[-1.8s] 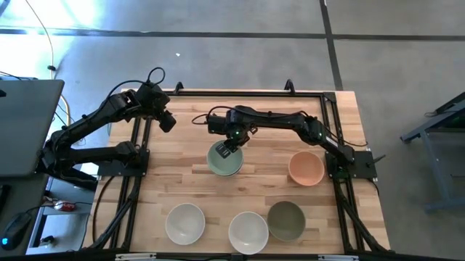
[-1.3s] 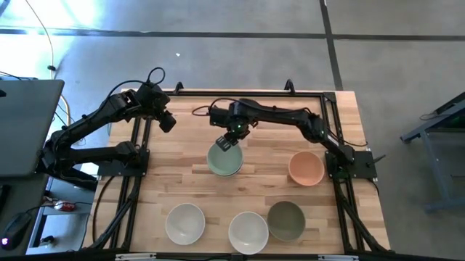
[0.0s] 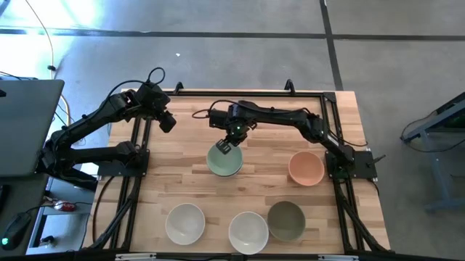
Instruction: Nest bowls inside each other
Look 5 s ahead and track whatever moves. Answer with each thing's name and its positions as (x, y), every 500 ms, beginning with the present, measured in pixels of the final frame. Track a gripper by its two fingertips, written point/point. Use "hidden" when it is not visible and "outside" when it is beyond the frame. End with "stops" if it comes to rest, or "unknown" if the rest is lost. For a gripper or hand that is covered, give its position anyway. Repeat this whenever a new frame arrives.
robot's left gripper: (166, 108)/(172, 114) (167, 109)/(172, 115) (174, 120)/(178, 126) (176, 128)/(179, 135) (181, 131)/(184, 138) (184, 130)/(186, 137) (183, 130)/(185, 136) (187, 127)/(189, 133) (188, 126)/(189, 132) stops
robot's right gripper: (235, 144)/(235, 144) (236, 140)/(239, 137) (241, 137)/(246, 133) (243, 135)/(249, 130) (255, 125)/(259, 121) (272, 118)/(276, 113) (293, 115)/(295, 110) (317, 104)/(319, 99) (320, 135)/(324, 131) (321, 148)/(325, 144) (322, 154)/(327, 150)

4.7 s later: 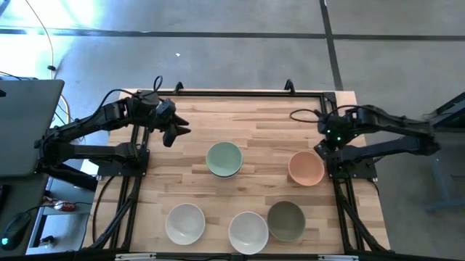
robot's right gripper: (321, 150)/(326, 147) (318, 156)/(323, 152) (316, 158)/(320, 156) (313, 159)/(318, 157) (305, 156)/(310, 153) (303, 155)/(307, 151) (304, 153)/(307, 148) (304, 153)/(306, 149) (305, 156)/(307, 151) stops

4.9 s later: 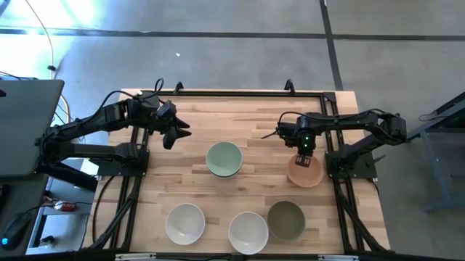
peach bowl: (305, 170) (300, 170) (291, 167) (282, 157) (277, 146) (267, 142) (249, 141) (234, 145) (227, 150) (225, 153) (223, 155)
robot's left gripper: (190, 127)/(191, 133) (190, 127)/(191, 133) (190, 127)/(191, 133) (190, 126)/(191, 133) (189, 123)/(191, 129) (181, 114)/(185, 121) (170, 115)/(175, 122) (160, 111)/(165, 119) (156, 108)/(162, 115) stops
robot's right gripper: (305, 155)/(306, 154) (304, 154)/(304, 154) (301, 156)/(301, 156) (294, 146)/(294, 146) (289, 138)/(289, 138) (288, 135)/(288, 135) (262, 134)/(262, 134) (243, 136)/(243, 136) (244, 141)/(244, 141) (239, 150)/(239, 150) (240, 145)/(240, 145)

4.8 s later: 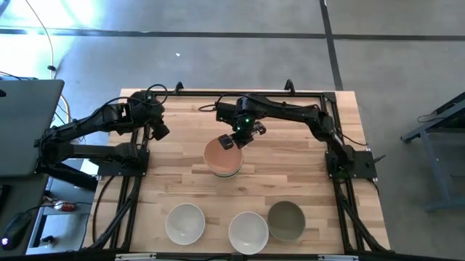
robot's left gripper: (157, 108)/(163, 115) (157, 108)/(163, 115) (157, 108)/(162, 115) (158, 109)/(163, 116) (159, 110)/(164, 117) (165, 120)/(169, 127) (172, 144)/(172, 151) (177, 160)/(176, 168) (183, 180)/(181, 188) (188, 190)/(185, 198) (188, 197)/(185, 205)
robot's right gripper: (239, 148)/(239, 148) (240, 146)/(240, 146) (241, 146)/(241, 146) (241, 152)/(241, 152) (236, 152)/(240, 150) (238, 150)/(243, 147) (243, 149)/(247, 143) (251, 140)/(254, 133) (266, 124)/(269, 116) (282, 109)/(286, 101) (290, 104)/(294, 96)

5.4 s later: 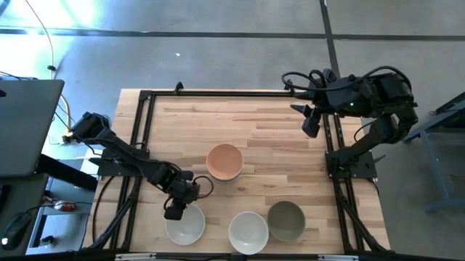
white bowl: (185, 224) (185, 224) (185, 224) (183, 224) (186, 212) (190, 201) (202, 182) (215, 164) (223, 158) stops
robot's left gripper: (189, 199)/(186, 208) (189, 201)/(188, 207) (190, 202)/(188, 206) (188, 207)/(188, 208) (186, 204)/(186, 204) (197, 182)/(197, 182) (209, 148)/(209, 148) (221, 145)/(221, 145) (229, 141)/(229, 141) (230, 144)/(230, 144) (230, 147)/(230, 148)
robot's right gripper: (291, 106)/(294, 98) (291, 106)/(294, 98) (291, 106)/(294, 98) (291, 106)/(294, 98) (291, 106)/(294, 98) (289, 109)/(292, 101) (289, 114)/(292, 105) stops

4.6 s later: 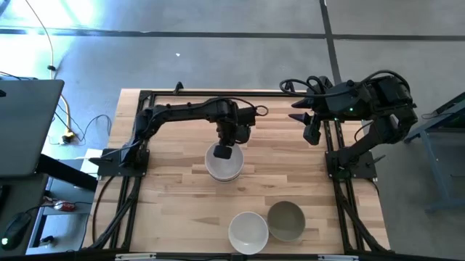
robot's left gripper: (230, 146)/(230, 146) (231, 147)/(230, 148) (231, 145)/(230, 146) (233, 138)/(232, 143) (231, 136)/(230, 140) (231, 134)/(230, 137) (231, 137)/(230, 137) stops

